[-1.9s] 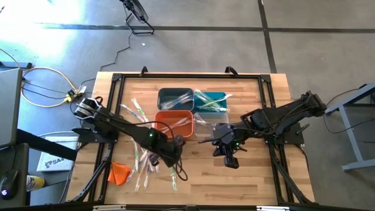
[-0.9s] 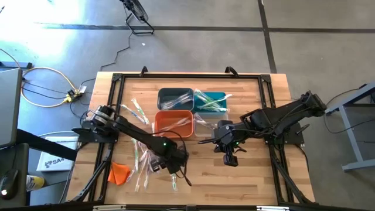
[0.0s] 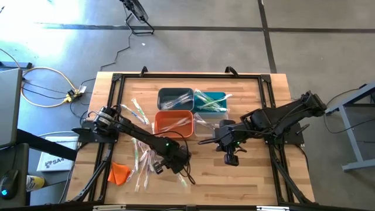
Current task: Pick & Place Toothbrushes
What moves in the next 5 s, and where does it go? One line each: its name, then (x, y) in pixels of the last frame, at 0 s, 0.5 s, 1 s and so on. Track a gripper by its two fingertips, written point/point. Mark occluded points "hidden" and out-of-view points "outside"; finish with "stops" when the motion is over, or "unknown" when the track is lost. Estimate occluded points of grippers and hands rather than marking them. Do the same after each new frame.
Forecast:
green wrapped toothbrush: (178, 172) (180, 171) (199, 148) (218, 110) (218, 92) (214, 97) (212, 96) (212, 100) stops
robot's left gripper: (174, 166)/(172, 167) (176, 166)/(176, 166) (190, 147)/(190, 147) (211, 113)/(211, 114) (214, 95)/(214, 95) (210, 100)/(210, 100) (206, 98)/(206, 99) (204, 102)/(206, 104) (206, 99)/(210, 103) (207, 104)/(209, 108) (201, 123)/(201, 123)
robot's right gripper: (218, 151)/(218, 151) (224, 159)/(224, 159) (239, 158)/(239, 158) (244, 150)/(244, 150) (241, 139)/(241, 139) stops

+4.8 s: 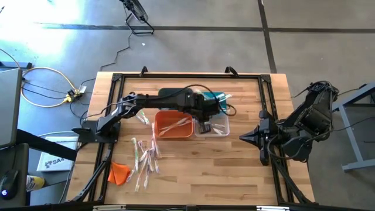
robot's left gripper: (205, 118)/(206, 118) (197, 136)/(197, 136) (190, 159)/(190, 159) (181, 160)/(181, 160) (166, 152)/(166, 152) (145, 130)/(145, 130) (139, 103)/(139, 103) (141, 103)/(141, 103) (137, 99)/(137, 99) (134, 100)/(137, 100) (135, 102)/(140, 101)
robot's right gripper: (241, 138)/(241, 138) (242, 140)/(242, 140) (242, 139)/(242, 139) (242, 137)/(242, 137) (241, 131)/(241, 131) (232, 128)/(232, 128) (227, 128)/(227, 128) (233, 118)/(233, 118) (236, 114)/(236, 114) stops

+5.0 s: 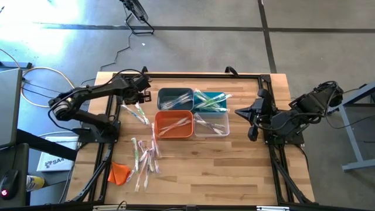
green wrapped toothbrush: (141, 111) (141, 111) (144, 112) (145, 104) (146, 96) (148, 88) (168, 81) (187, 87) (197, 93) (202, 94) (210, 97)
robot's left gripper: (135, 102)/(140, 101) (134, 107)/(139, 107) (138, 108)/(143, 107) (141, 106)/(142, 106) (146, 101)/(147, 101) (149, 83)/(150, 83) (173, 75)/(174, 75) (192, 84)/(192, 84) (205, 90)/(205, 90) (208, 90)/(208, 90) (217, 91)/(217, 92)

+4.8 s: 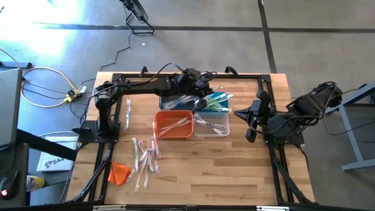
green wrapped toothbrush: (207, 94) (213, 101) (215, 103) (216, 105) stops
robot's left gripper: (213, 91)/(213, 91) (217, 97)/(217, 98) (218, 100)/(218, 100) (217, 96)/(217, 100) (215, 92)/(217, 98) (195, 93)/(195, 93) (171, 91)/(171, 91) (148, 97)/(148, 97) (129, 104)/(129, 104) (126, 106)/(126, 106) (125, 107)/(130, 107)

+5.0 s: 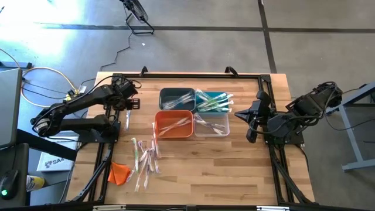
blue wrapped toothbrush: (128, 115) (128, 115) (128, 115) (128, 115) (128, 115) (131, 113) (138, 107) (146, 89) (157, 82) (169, 89) (174, 92)
robot's left gripper: (125, 107)/(130, 107) (126, 104)/(131, 104) (127, 110)/(132, 110) (126, 114)/(131, 113) (127, 114)/(131, 114) (131, 113)/(132, 113) (139, 104)/(140, 104) (149, 83)/(149, 83) (159, 78)/(159, 78) (174, 86)/(174, 86) (179, 89)/(179, 89)

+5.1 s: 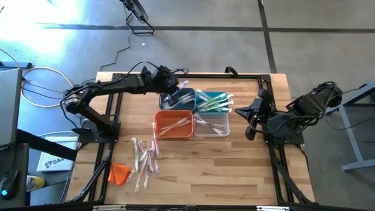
robot's left gripper: (179, 89)/(179, 89) (181, 92)/(181, 92) (180, 92)/(180, 93) (179, 91)/(180, 94) (176, 87)/(176, 88) (160, 107)/(160, 107) (146, 125)/(147, 126) (137, 149)/(138, 149) (131, 158)/(131, 158) (129, 155)/(133, 155) (133, 157)/(138, 157)

